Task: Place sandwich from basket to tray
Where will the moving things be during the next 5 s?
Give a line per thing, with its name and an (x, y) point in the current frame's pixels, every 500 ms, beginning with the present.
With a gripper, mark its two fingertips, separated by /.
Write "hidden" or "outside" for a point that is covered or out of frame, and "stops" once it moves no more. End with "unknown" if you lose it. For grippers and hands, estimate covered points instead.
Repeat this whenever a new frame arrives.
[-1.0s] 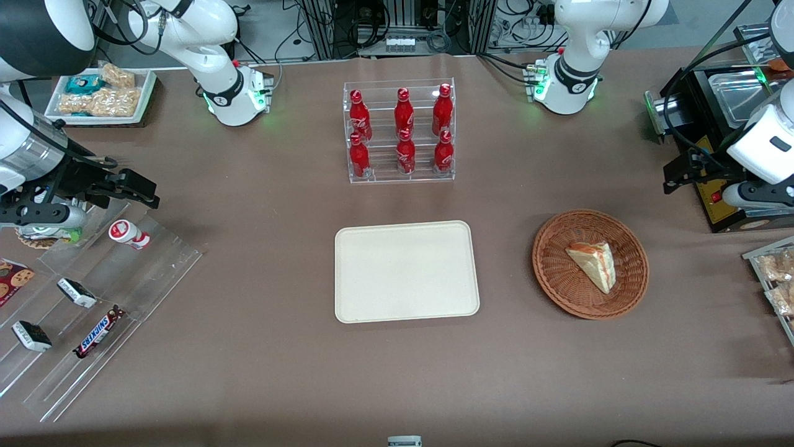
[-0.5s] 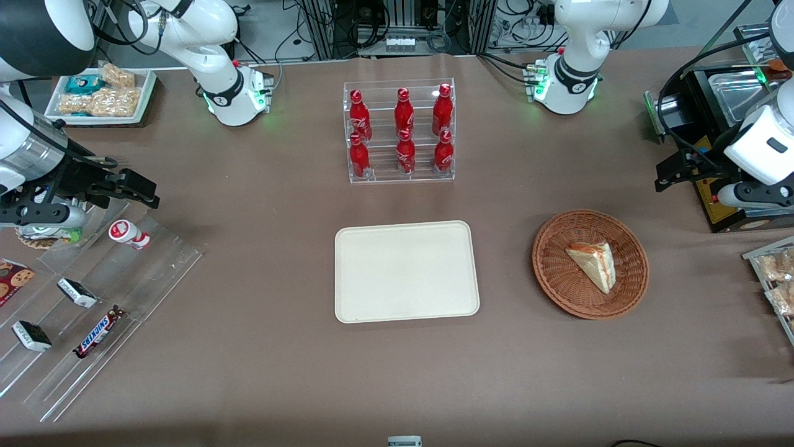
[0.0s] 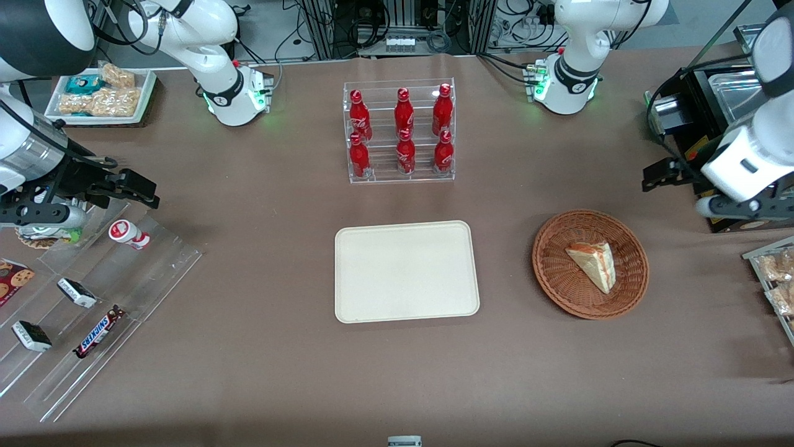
triangular sandwich: (594, 264) (594, 264) (594, 264) (594, 264) (564, 268) (512, 274) (460, 281) (439, 279) (417, 277) (398, 276) (398, 276)
right gripper: (644, 189)/(646, 173) (619, 223)/(615, 207) (602, 247)/(600, 231) (595, 262)/(603, 246) (565, 271)/(570, 258) (517, 277)/(511, 267) (470, 282)/(452, 277) (465, 278)/(444, 271) (459, 275)/(437, 266) (470, 270)/(447, 259) (567, 258)/(546, 246)

